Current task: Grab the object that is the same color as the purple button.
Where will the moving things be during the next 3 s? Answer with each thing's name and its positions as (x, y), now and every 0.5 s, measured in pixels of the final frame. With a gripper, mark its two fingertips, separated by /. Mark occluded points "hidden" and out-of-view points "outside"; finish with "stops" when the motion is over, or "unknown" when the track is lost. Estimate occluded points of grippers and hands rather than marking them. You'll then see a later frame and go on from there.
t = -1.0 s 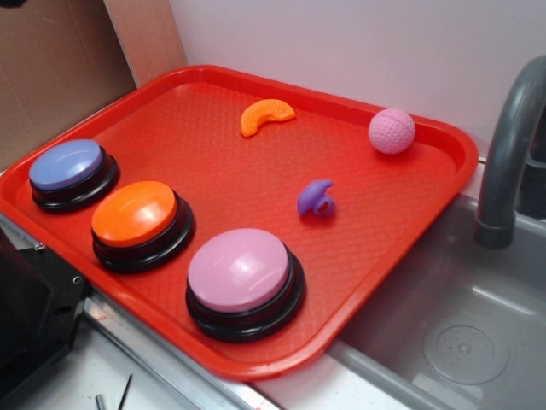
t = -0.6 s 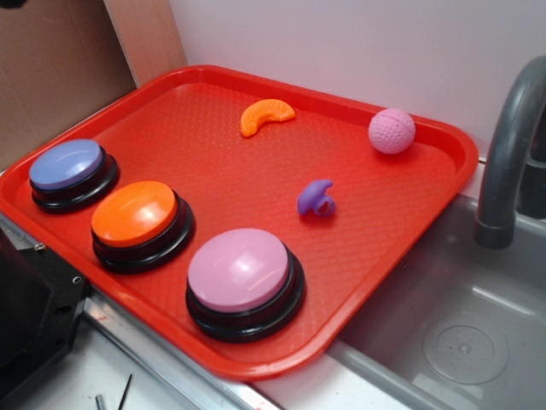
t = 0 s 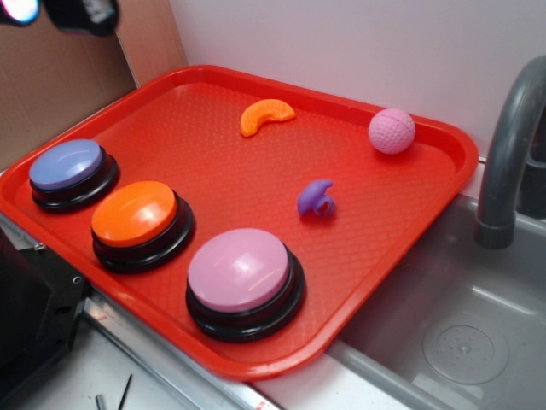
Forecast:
small purple plastic toy: (316, 198) (316, 198) (316, 198) (316, 198) (316, 198) (282, 160) (248, 121)
robot's right gripper: (33, 25)/(97, 31) (148, 93)/(229, 89) (238, 159)/(316, 158) (272, 202)/(346, 209) (286, 210)/(358, 215) (303, 210)/(349, 212) (254, 170)/(299, 179)

